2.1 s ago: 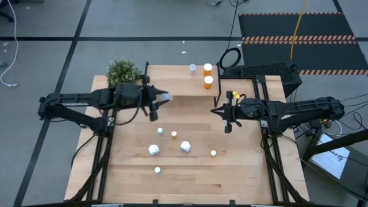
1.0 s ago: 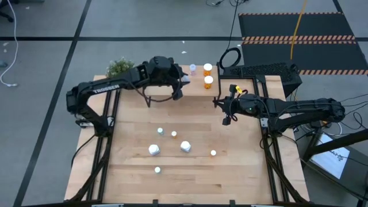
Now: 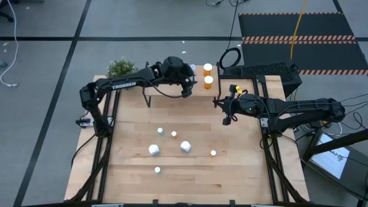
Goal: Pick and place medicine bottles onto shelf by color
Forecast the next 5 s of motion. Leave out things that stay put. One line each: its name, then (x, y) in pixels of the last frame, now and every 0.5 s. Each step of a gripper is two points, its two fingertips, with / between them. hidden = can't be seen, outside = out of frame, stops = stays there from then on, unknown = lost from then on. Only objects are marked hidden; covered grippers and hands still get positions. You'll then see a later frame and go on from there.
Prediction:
robot's left gripper: (195, 76)/(196, 82) (195, 77)/(197, 83) (194, 78)/(195, 83) (195, 80)/(196, 85) (194, 79)/(194, 84) (195, 79)/(195, 85) (195, 78)/(195, 86) (196, 77)/(197, 87) (191, 67)/(194, 78) (177, 89)/(179, 98) (164, 101)/(165, 111)
robot's right gripper: (213, 101)/(213, 101) (213, 101)/(213, 101) (213, 101)/(213, 101) (213, 101)/(213, 101) (213, 101)/(213, 101) (213, 101)/(213, 101) (213, 101)/(213, 101) (213, 101)/(213, 101) (213, 101)/(213, 101) (213, 102)/(213, 102) (208, 121)/(208, 120)

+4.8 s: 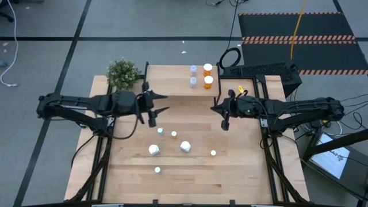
robot's left gripper: (168, 97)/(170, 106) (164, 106)/(165, 115) (164, 109)/(165, 118) (168, 113)/(168, 122) stops
robot's right gripper: (211, 109)/(211, 109) (210, 139)/(210, 136) (216, 156)/(215, 150) (220, 159)/(220, 153) (222, 156)/(223, 150) (218, 156)/(218, 150) (215, 158)/(215, 153) (214, 159)/(214, 153) stops

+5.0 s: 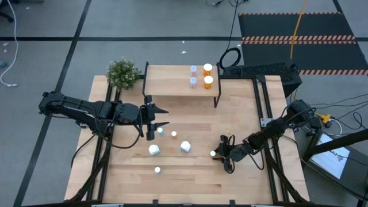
small orange bottle with white cap: (213, 154) (212, 152) (212, 151) (209, 149) (201, 142) (191, 131) (189, 121) stops
robot's left gripper: (169, 112)/(170, 122) (169, 112)/(170, 122) (169, 112)/(170, 122) (169, 112)/(170, 121) (170, 112)/(171, 121) (172, 113)/(173, 122) (179, 111)/(181, 121) (181, 110)/(182, 119) (187, 113)/(189, 127) (189, 111)/(191, 125) (191, 114)/(192, 124)
robot's right gripper: (212, 159)/(212, 153) (210, 155)/(210, 149) (210, 154)/(210, 150) (208, 154)/(208, 150) (199, 146)/(198, 142) (188, 133)/(189, 128) (188, 123)/(189, 119) stops

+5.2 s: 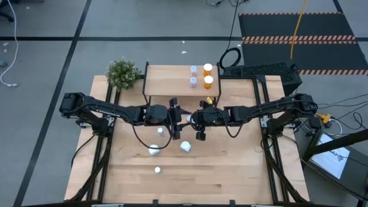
small orange bottle with white cap: (189, 120) (189, 120) (189, 120) (189, 120) (188, 118) (185, 107) (179, 88) (174, 69) (175, 63) (180, 67) (180, 69)
robot's left gripper: (192, 114)/(193, 123) (192, 116)/(192, 123) (192, 116)/(192, 122) (192, 116)/(192, 122) (192, 116)/(192, 122) (186, 102)/(187, 107) (177, 82)/(179, 87) (171, 61)/(173, 66) (175, 55)/(177, 59) (180, 61)/(182, 65) (180, 64)/(183, 67)
robot's right gripper: (187, 123)/(188, 118) (187, 123)/(188, 118) (187, 123)/(188, 118) (187, 123)/(188, 118) (191, 125)/(192, 115) (207, 123)/(209, 113) (212, 123)/(213, 112) (212, 115)/(215, 104) stops

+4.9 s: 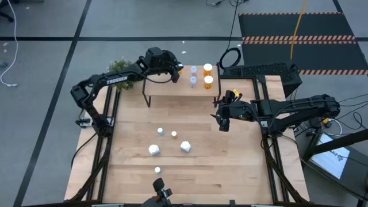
robot's left gripper: (180, 64)/(183, 68) (181, 65)/(184, 68) (181, 65)/(184, 69) (181, 66)/(183, 70) (180, 66)/(184, 71) (176, 60)/(181, 67) (173, 79)/(177, 87) (173, 112)/(175, 121) (172, 128)/(174, 137) (169, 130)/(170, 139) (171, 128)/(174, 139)
robot's right gripper: (211, 114)/(213, 103) (211, 114)/(213, 103) (211, 114)/(213, 103) (211, 114)/(213, 103) (211, 114)/(213, 103) (211, 114)/(213, 103) (210, 114)/(212, 103) (207, 123)/(209, 112) (206, 131)/(207, 119) (207, 131)/(207, 119) (205, 135)/(206, 125)

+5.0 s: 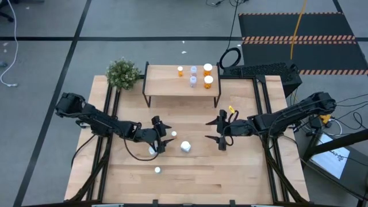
small orange bottle with white cap: (174, 135) (174, 135) (174, 135) (174, 135) (174, 135) (174, 135) (174, 135) (174, 135) (173, 132) (168, 127) (164, 123)
robot's left gripper: (171, 128)/(174, 139) (174, 129)/(176, 138) (175, 130)/(176, 137) (175, 129)/(176, 136) (175, 129)/(176, 136) (175, 129)/(176, 136) (175, 129)/(176, 136) (175, 131)/(176, 136) (176, 129)/(176, 134) (168, 122)/(169, 128) (163, 118)/(163, 123)

